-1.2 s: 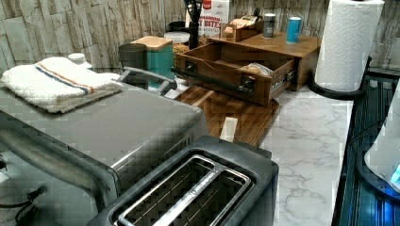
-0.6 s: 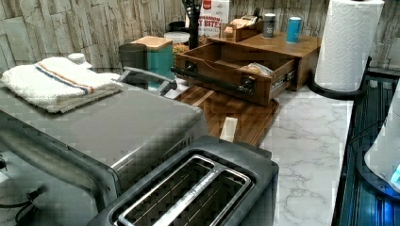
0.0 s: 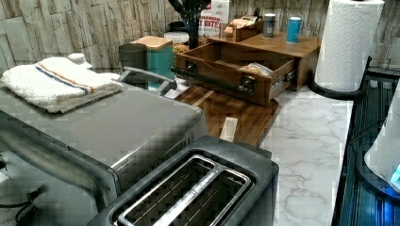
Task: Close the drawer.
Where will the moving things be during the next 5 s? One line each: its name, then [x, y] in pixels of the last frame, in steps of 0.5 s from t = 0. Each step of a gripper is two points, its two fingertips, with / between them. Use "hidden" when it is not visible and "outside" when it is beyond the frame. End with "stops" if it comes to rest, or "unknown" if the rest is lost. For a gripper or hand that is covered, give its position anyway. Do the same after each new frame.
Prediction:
wooden drawer with black handle: [234, 72] [234, 72] [234, 72] [234, 72] [236, 71] [239, 69] [242, 67] [252, 61] [260, 56] stops
black robot gripper: [193, 37]/[190, 36] [192, 70]/[189, 69] [204, 89]/[201, 87] [200, 98]/[197, 96] [202, 95]/[199, 94] [208, 91]/[205, 90] [214, 87]/[211, 86] [228, 77]/[225, 76] [237, 71]/[234, 70] stops

